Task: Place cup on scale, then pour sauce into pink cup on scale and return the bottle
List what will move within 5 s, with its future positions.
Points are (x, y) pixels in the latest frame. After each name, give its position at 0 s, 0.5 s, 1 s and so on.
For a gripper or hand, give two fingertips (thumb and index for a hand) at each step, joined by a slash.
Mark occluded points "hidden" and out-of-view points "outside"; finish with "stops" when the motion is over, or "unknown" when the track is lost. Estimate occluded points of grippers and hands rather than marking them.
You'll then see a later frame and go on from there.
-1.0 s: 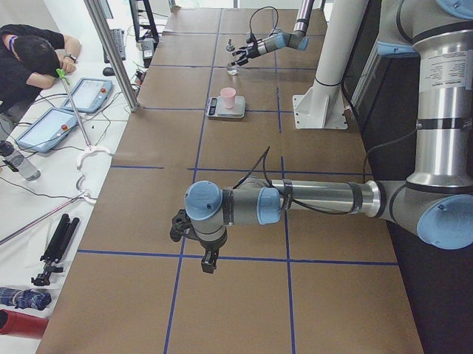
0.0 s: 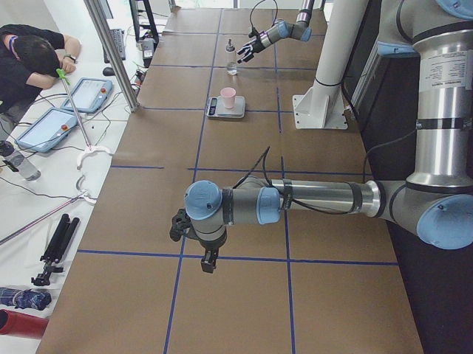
robot's right gripper: (239, 63)/(239, 55) (242, 56)/(242, 49) (242, 46)/(242, 40) (234, 35)/(233, 28) (225, 23)/(223, 17) (223, 12)/(221, 3) (239, 15)/(239, 7) (243, 17)/(243, 10) stops

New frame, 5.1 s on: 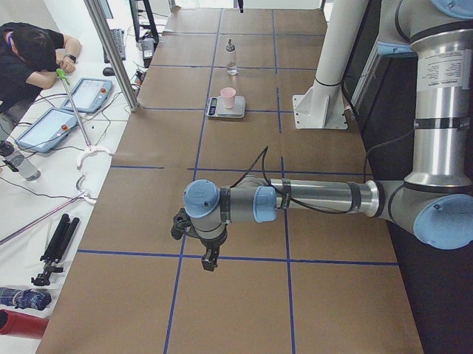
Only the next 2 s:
human hand, bare wrist on the left: outside (56, 53)/(64, 54) (58, 58)/(64, 60) (59, 63)/(65, 67) (61, 68)/(66, 73)

